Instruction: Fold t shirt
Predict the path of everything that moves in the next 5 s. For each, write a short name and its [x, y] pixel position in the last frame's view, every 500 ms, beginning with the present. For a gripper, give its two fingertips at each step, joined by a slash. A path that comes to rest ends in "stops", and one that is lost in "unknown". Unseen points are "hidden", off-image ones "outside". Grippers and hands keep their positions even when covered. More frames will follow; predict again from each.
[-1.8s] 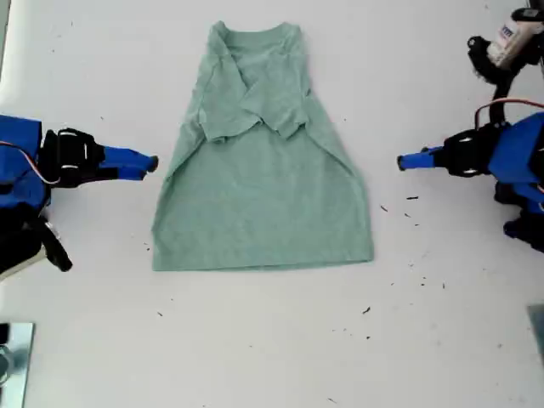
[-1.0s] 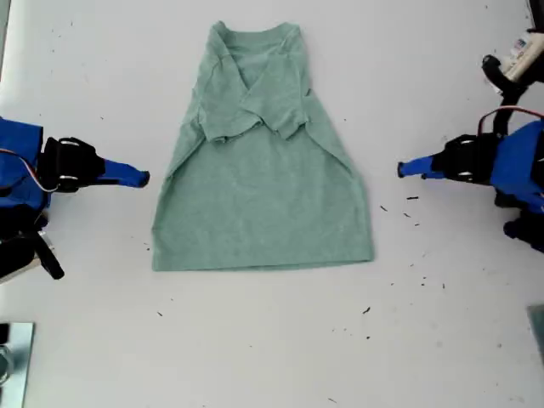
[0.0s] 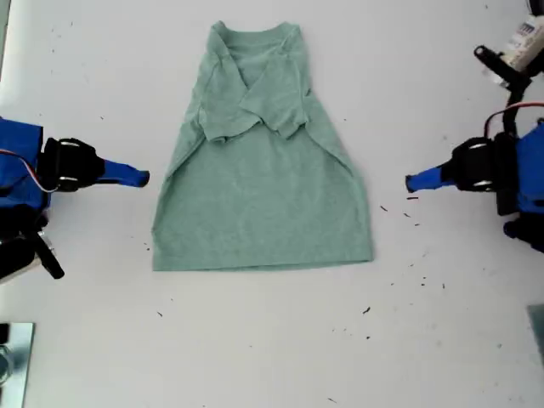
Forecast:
green t-shirt: [260, 168] [260, 168] [260, 168] [261, 168] [267, 170] [274, 173] stops
robot's left gripper: [147, 184]/[147, 184] [147, 184]/[147, 184] [147, 184]/[147, 184] [147, 185]/[147, 185] [147, 185]/[147, 185] [147, 185]/[147, 185] [147, 185]/[147, 185] [147, 185]/[148, 185] [145, 186]/[145, 186] [138, 230]/[139, 230] [181, 247]/[209, 250]
robot's right gripper: [413, 185]/[411, 185] [383, 204]/[354, 214] [385, 214]/[352, 227] [372, 220]/[364, 223] [378, 219]/[377, 219] [344, 218]/[343, 219] [312, 233]/[285, 250] [389, 181]/[369, 190] [423, 180]/[420, 181] [422, 180]/[420, 180] [420, 177]/[417, 178]

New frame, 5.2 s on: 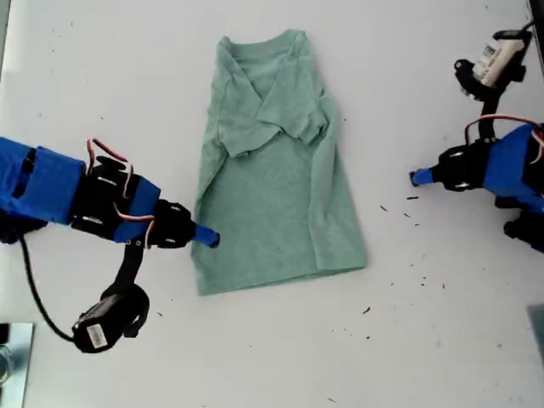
robot's left gripper: [186, 243]/[212, 246] [188, 238]/[189, 238] [224, 234]/[225, 234] [279, 239]/[302, 246] [205, 171]/[226, 170] [142, 200]/[155, 197] [152, 211]/[166, 211] [226, 268]/[253, 276] [242, 271]/[270, 281] [256, 267]/[257, 268] [241, 324]/[241, 324]
robot's right gripper: [419, 176]/[417, 177] [419, 176]/[416, 177] [418, 176]/[416, 176] [419, 176]/[416, 176] [419, 176]/[417, 176] [419, 176]/[417, 176] [412, 190]/[402, 192] [364, 237]/[331, 251] [355, 246]/[326, 257] [341, 258]/[338, 260] [351, 293]/[348, 294]

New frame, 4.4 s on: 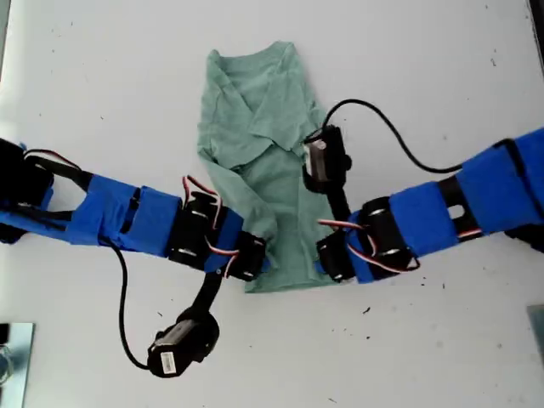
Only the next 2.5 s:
green t-shirt: [277, 169] [272, 176] [266, 183] [266, 169] [264, 163] [264, 161]
robot's left gripper: [255, 267]/[260, 269] [248, 304]/[249, 304] [241, 337]/[242, 337] [250, 180]/[251, 180] [181, 98]/[209, 85] [150, 163]/[158, 155]
robot's right gripper: [344, 256]/[337, 259] [346, 278]/[344, 280] [335, 272]/[333, 273] [296, 141]/[293, 142] [351, 64]/[314, 65] [413, 123]/[390, 122]

